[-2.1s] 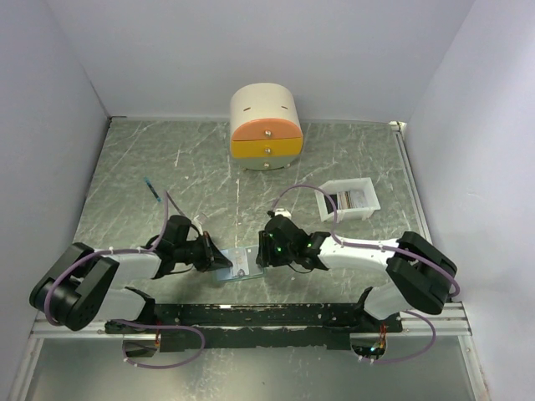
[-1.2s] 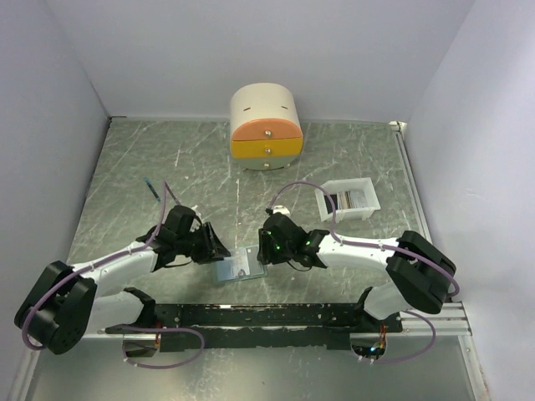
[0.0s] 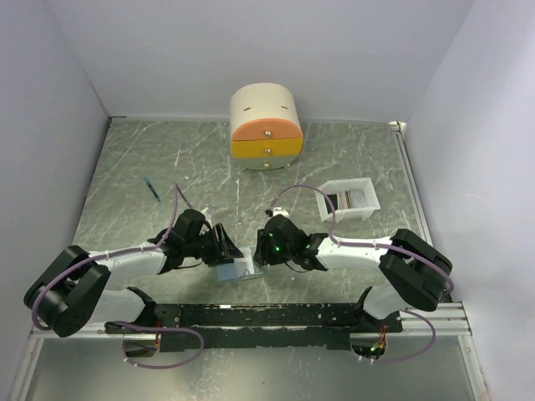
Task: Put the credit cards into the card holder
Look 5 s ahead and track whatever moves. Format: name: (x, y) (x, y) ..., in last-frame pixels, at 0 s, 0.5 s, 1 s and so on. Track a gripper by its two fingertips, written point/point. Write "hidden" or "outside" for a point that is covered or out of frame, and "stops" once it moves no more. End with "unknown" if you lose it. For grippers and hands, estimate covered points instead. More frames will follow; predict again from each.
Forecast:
robot's left gripper: (233, 260)/(243, 255) (238, 260)/(248, 256) (243, 259)/(252, 255) (241, 250)/(251, 246) (224, 235)/(245, 233) (216, 230)/(239, 235) (213, 227)/(236, 234) stops
robot's right gripper: (254, 259)/(263, 257) (253, 259)/(262, 258) (253, 259)/(262, 258) (261, 255)/(271, 254) (278, 207)/(292, 205) (336, 188)/(351, 187) (347, 194)/(361, 194) (345, 198)/(360, 198) (345, 197)/(356, 196) (343, 196)/(351, 196) (343, 195)/(349, 195)

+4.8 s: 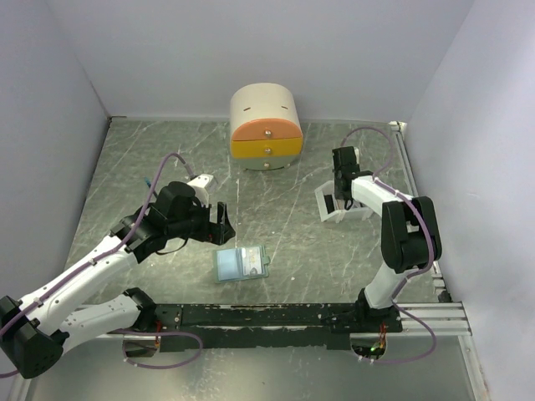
robot's right gripper: (343, 195)/(349, 195) (341, 196)/(348, 196) (343, 196)/(350, 195) (339, 196)/(355, 196) (346, 188)/(358, 188) (357, 191)/(362, 190) (359, 193)/(366, 192) (361, 194)/(367, 193) (361, 193)/(362, 193) (358, 184)/(359, 184) (334, 179)/(335, 179)

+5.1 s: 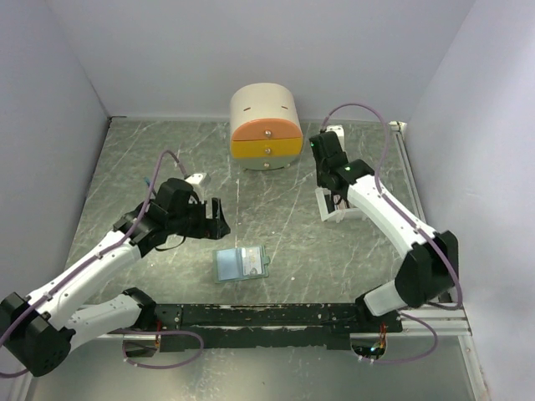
grey credit card with black stripe: hidden (297, 197) (253, 245) (248, 252) (248, 257) (250, 258) (249, 260) (247, 261) stops
robot's left gripper: (207, 227)/(229, 229) (207, 249)/(226, 246) (211, 259)/(220, 257) (217, 268)/(219, 267) stops
robot's right gripper: (329, 178)/(330, 178) (292, 192)/(293, 192) (252, 237)/(252, 236) (247, 247)/(248, 247) (246, 249)/(247, 249) (249, 250)/(249, 250) (248, 252)/(249, 252) stops

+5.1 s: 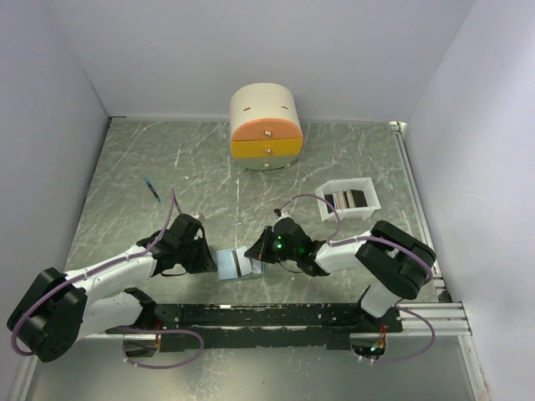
robot's right gripper: (246, 254)/(247, 254) (247, 252)/(247, 252) (244, 254)/(245, 255) (242, 252)/(250, 253) (237, 255)/(246, 256) (229, 261)/(239, 261) (234, 260)/(241, 259) (238, 260)/(241, 259) stops

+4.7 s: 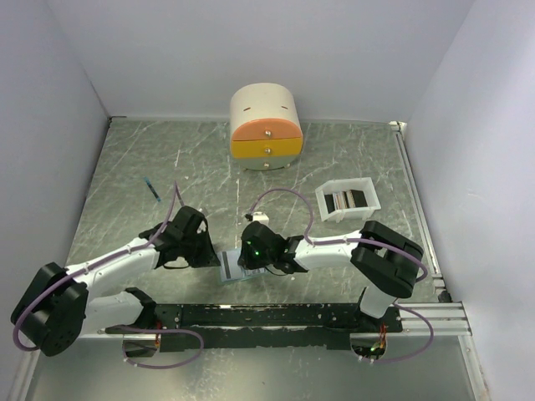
grey credit card with black stripe: (236, 265) (236, 265) (236, 265) (236, 265) (236, 265) (240, 263) (247, 262) (253, 261) stops
robot's left gripper: (219, 263)/(219, 263) (219, 263)/(220, 263) (219, 264)/(220, 263) (219, 264)/(220, 263) (220, 263)/(221, 263) (225, 258)/(226, 257) (239, 255)/(240, 254) (240, 251)/(244, 250) (223, 235)/(245, 236) (211, 228)/(234, 233) (204, 223)/(228, 227)
robot's right gripper: (239, 262)/(241, 262) (239, 262)/(240, 262) (239, 262)/(240, 262) (239, 262)/(240, 262) (239, 262)/(241, 262) (241, 257)/(246, 256) (262, 232)/(271, 231) (293, 206)/(304, 205) (320, 190)/(334, 190) (334, 195)/(348, 195) (334, 196)/(349, 195)

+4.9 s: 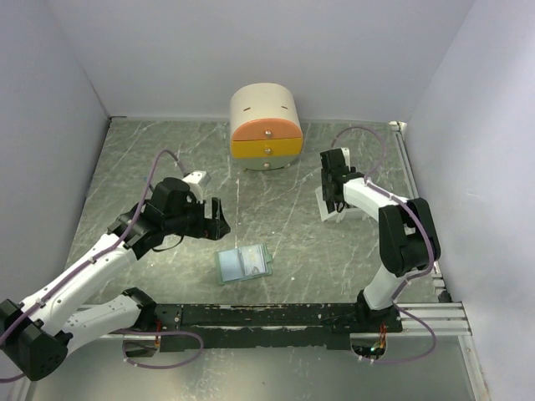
robot's right gripper: (333, 195)/(348, 195) (334, 194)/(349, 193) (337, 197)/(351, 195) (344, 195)/(354, 193) (347, 194)/(351, 193) (346, 196)/(351, 195) (347, 193)/(351, 192) (349, 189)/(351, 189) (337, 187)/(341, 186) (326, 194)/(330, 193) (329, 197)/(333, 196)

